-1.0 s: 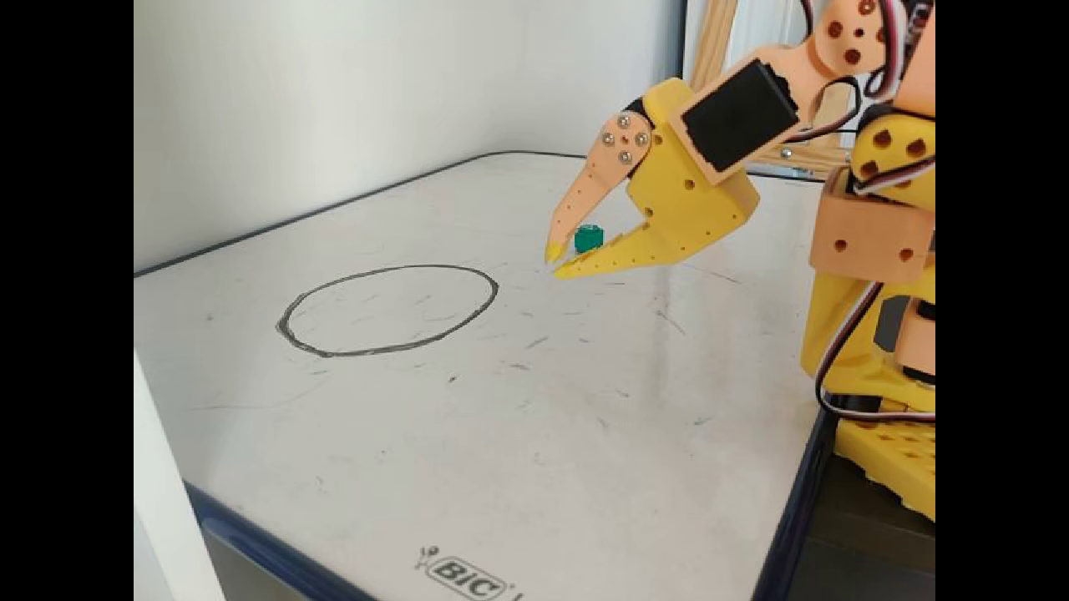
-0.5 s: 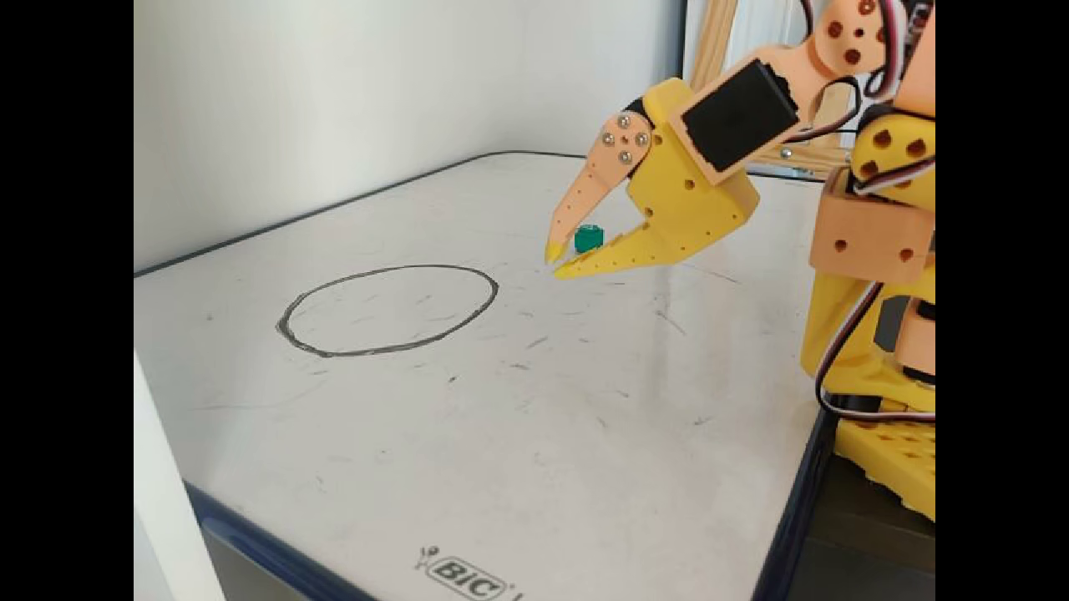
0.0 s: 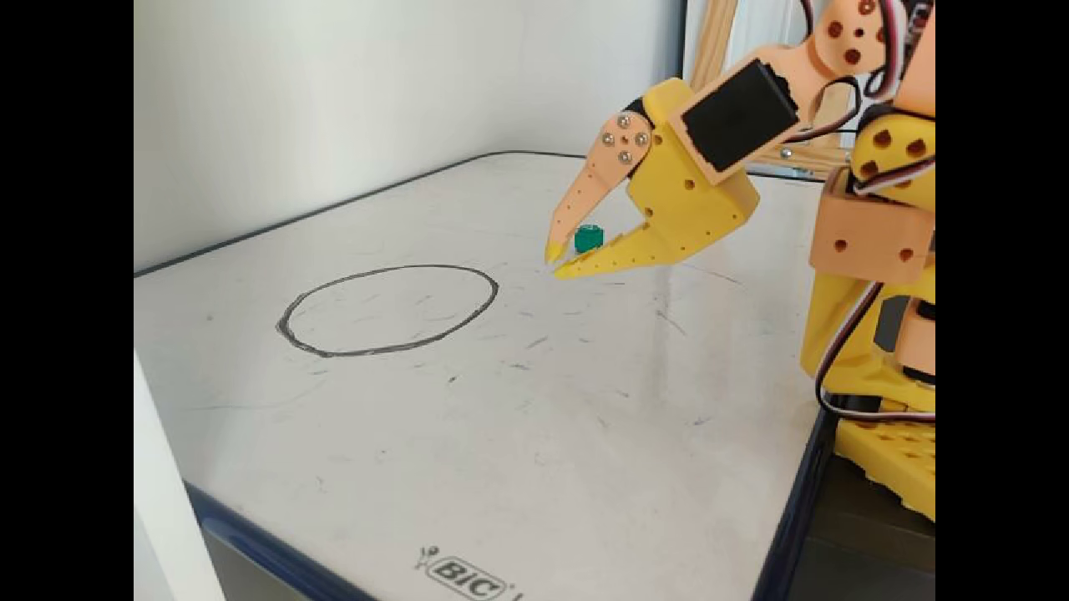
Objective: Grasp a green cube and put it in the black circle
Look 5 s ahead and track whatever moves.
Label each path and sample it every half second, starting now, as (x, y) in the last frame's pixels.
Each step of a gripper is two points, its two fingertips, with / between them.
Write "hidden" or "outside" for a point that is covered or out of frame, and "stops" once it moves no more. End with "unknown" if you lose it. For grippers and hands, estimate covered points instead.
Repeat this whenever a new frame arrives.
small green cube: (588, 239) (588, 239) (588, 239) (588, 239) (588, 239) (588, 239) (588, 239) (588, 239) (588, 239) (519, 230) (451, 221)
gripper: (561, 271)/(561, 271) (571, 256)/(571, 256) (586, 30)/(582, 27) (591, 137)/(567, 136) (602, 184)/(575, 187) (605, 208)/(579, 212) (604, 216)/(578, 220) (605, 224)/(580, 228) (606, 233)/(584, 236) (604, 232)/(593, 234) (488, 128)/(473, 126)

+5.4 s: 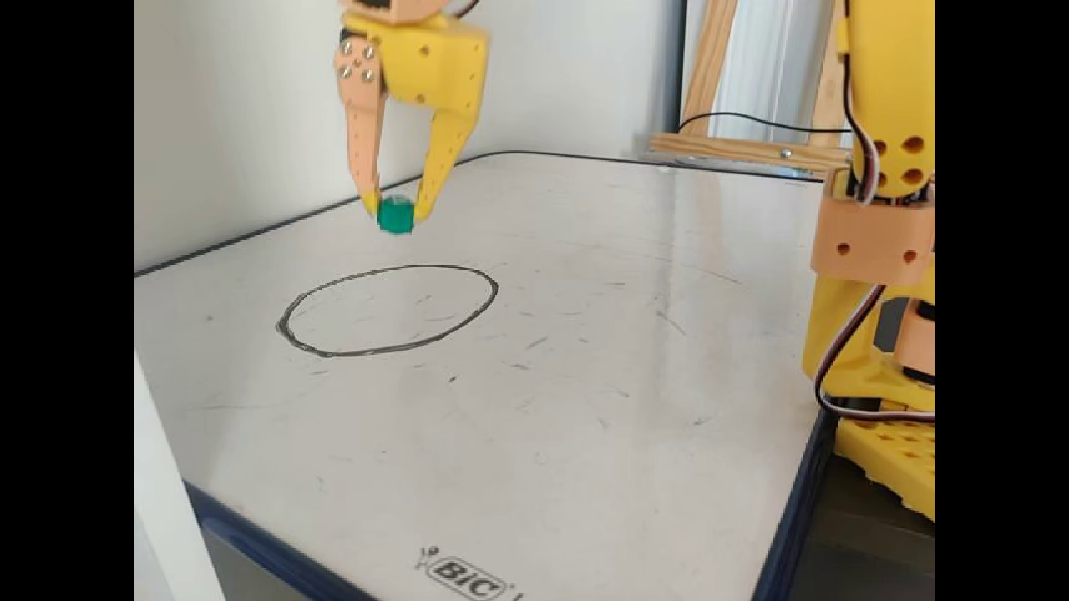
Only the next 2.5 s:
small green cube: (396, 214) (394, 246) (393, 279) (390, 298) stops
gripper: (411, 216)/(395, 212) (421, 275)/(407, 271) (408, 292)/(394, 288) (404, 294)/(379, 287) (459, 39)/(458, 39) (564, 178)/(563, 178)

